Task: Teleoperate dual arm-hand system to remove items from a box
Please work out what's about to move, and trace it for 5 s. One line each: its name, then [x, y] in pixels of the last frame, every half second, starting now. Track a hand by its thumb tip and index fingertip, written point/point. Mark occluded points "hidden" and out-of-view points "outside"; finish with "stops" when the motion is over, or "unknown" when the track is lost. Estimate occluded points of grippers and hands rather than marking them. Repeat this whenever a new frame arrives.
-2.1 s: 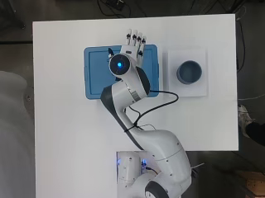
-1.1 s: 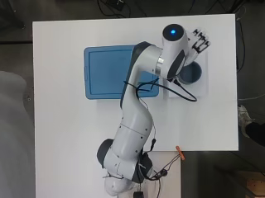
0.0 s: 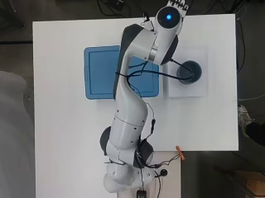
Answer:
five-fingered robot hand: [145, 14]/[171, 0] [137, 23]/[162, 8] [141, 38]/[166, 27] [147, 45]/[172, 38] [134, 45]/[159, 37] [133, 49]/[157, 45] [157, 58]/[177, 63] [163, 64]/[180, 72] [156, 61]/[173, 68] [154, 59]/[169, 67] [151, 65]/[163, 70]

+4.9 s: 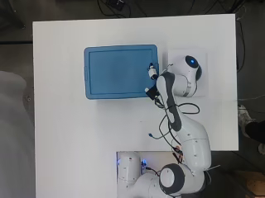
blue plastic lid: [121, 72] [121, 72] [118, 70] [112, 66] [103, 65] [88, 83] [78, 134] [71, 157] [70, 160] stops
five-fingered robot hand: [151, 63]/[165, 70] [150, 72]/[157, 73] [146, 68]/[152, 69] [140, 58]/[145, 59] [125, 53]/[132, 55] [96, 63]/[102, 59] [71, 79]/[84, 61] [79, 68]/[97, 48] [103, 62]/[121, 52] [111, 67]/[127, 59] [106, 70]/[121, 63]

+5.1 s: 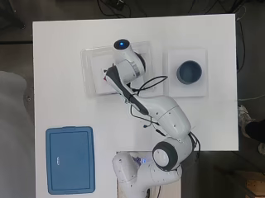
red and white snack packet: [115, 74] hidden [116, 74] [119, 74] [122, 67] [137, 57] [160, 60] [178, 67] [185, 67] [192, 68] [193, 72]
five-fingered robot hand: [105, 71]/[120, 63] [107, 75]/[117, 67] [112, 75]/[118, 70] [118, 72]/[123, 71] [119, 65]/[124, 63] [134, 55]/[140, 54] [157, 57]/[163, 56] [176, 64]/[182, 64] [182, 64]/[188, 64] [189, 65]/[195, 65] [185, 73]/[195, 68]

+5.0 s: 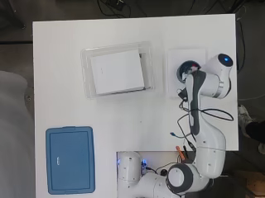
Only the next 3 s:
five-fingered robot hand: [185, 73]/[195, 68] [185, 70]/[198, 67] [173, 55]/[195, 53] [159, 48]/[184, 36] [137, 48]/[159, 28] [115, 59]/[134, 36] [111, 63]/[130, 39]

